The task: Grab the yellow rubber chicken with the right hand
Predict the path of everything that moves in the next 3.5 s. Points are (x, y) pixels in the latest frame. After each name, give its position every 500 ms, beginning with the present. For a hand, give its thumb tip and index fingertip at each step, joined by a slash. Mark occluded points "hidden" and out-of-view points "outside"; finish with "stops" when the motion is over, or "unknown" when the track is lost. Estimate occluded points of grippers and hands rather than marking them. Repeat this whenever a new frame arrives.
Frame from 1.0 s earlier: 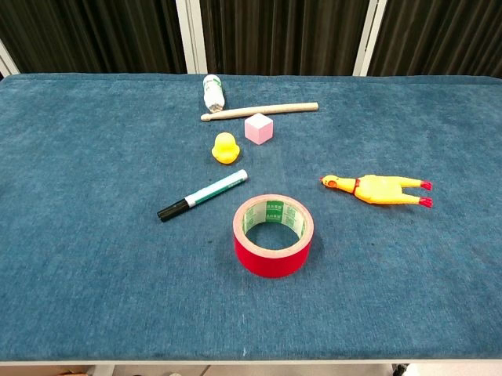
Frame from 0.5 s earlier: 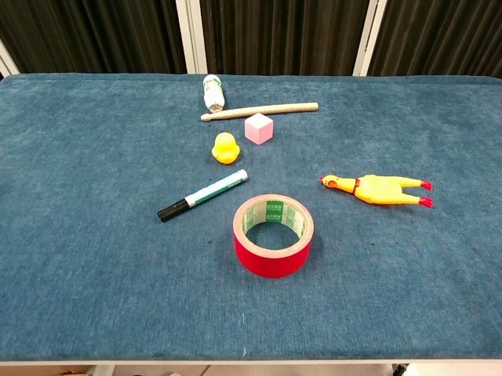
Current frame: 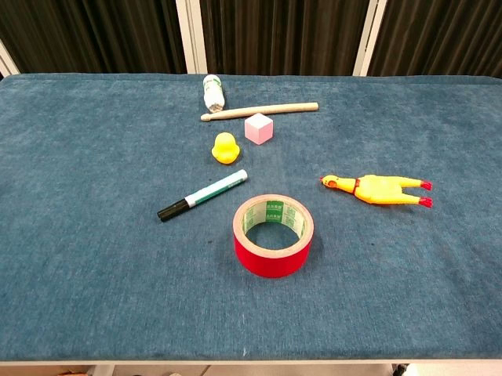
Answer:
yellow rubber chicken: (380, 190) (380, 190) (380, 190) (380, 190) (379, 191) (376, 191) (370, 167) (367, 132)
right robot hand: outside (483, 211)/(457, 117) (431, 215)/(405, 134) (406, 217)/(385, 156) (382, 214)/(369, 169) (367, 201)/(362, 176) (360, 159)/(361, 151) (360, 124)/(362, 114)

